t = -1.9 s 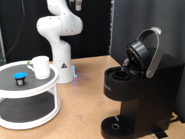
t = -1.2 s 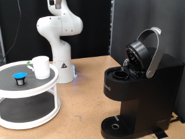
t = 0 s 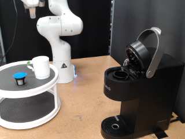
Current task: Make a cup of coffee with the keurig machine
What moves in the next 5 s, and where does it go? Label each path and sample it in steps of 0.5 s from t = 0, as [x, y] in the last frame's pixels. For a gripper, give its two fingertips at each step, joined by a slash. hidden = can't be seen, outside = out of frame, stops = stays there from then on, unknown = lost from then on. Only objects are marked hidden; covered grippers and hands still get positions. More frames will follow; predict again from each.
white robot gripper: [33, 17]/[28, 13] [29, 23]/[23, 17] [21, 29]/[17, 22] [16, 34]/[13, 27] [15, 37]/[12, 30] [17, 40]/[14, 32] [24, 51]/[20, 42] [25, 60]/[21, 52] [26, 70]/[22, 61] [25, 73]/[21, 64] [23, 77]/[20, 68]

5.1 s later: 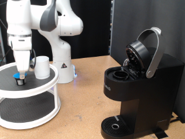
black coffee pod with blue top: [20, 79] [20, 79] [20, 79] [22, 74] [27, 67] [33, 59] [45, 55] [60, 53] [75, 50] [85, 47] [94, 46]
white robot gripper: [22, 78]/[20, 69] [22, 81]/[20, 72] [22, 80]/[20, 74] [24, 75]/[22, 70] [29, 67]/[27, 62] [34, 59]/[31, 54] [46, 55]/[44, 50] [61, 52]/[58, 48] [75, 49]/[73, 45] [86, 46]/[82, 41] [96, 44]/[91, 40]

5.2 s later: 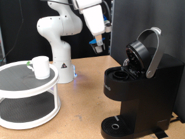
black coffee pod with blue top: [98, 45] [102, 47] [107, 48] [113, 53] [119, 58] [120, 61] [118, 61] [115, 61] [114, 64] [117, 67] [118, 68]
white robot gripper: [100, 44]/[95, 40] [105, 45]/[100, 41] [111, 47]/[105, 42] [117, 52]/[110, 47] [123, 58]/[116, 52] [124, 61]/[118, 55] [122, 62]/[116, 55] [118, 61]/[112, 55] [118, 64]/[111, 58] [121, 67]/[114, 60] [123, 69]/[116, 62]

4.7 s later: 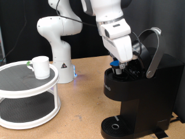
black coffee pod with blue top: [118, 67] [119, 69] [119, 70] [121, 76] stops
white robot gripper: [123, 67]/[115, 61] [123, 70]/[116, 63] [124, 71]/[116, 64] [125, 73]/[116, 64] [124, 75]/[114, 64] [120, 69]/[111, 58] [115, 57]/[106, 49] [110, 46]/[100, 40] [109, 32]/[100, 28] [124, 30]/[113, 25] [136, 28]/[126, 24]

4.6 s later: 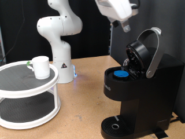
black coffee machine lid with silver handle: [144, 54] [144, 54] [144, 54] [144, 54] [144, 54] [144, 54] [143, 54] [141, 53] [137, 55] [133, 58] [131, 62]
white robot gripper: [127, 30]/[116, 25] [139, 27]/[129, 23] [150, 24]/[141, 21] [160, 22]/[153, 21] [164, 27]/[161, 26] [166, 30]/[163, 29] [163, 30]/[160, 29] [155, 29]/[153, 28] [145, 30]/[142, 29] [133, 34]/[130, 33] [123, 43]/[120, 42]

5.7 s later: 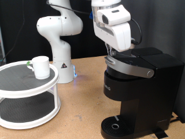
white robot gripper: [113, 55]/[111, 54] [110, 63]/[108, 62] [111, 63]/[109, 62] [112, 60]/[110, 59] [112, 51]/[110, 51] [103, 48]/[101, 47] [97, 45]/[95, 44] [96, 42]/[94, 40] [91, 40]/[90, 39] [82, 39]/[81, 38] [79, 35]/[78, 33]

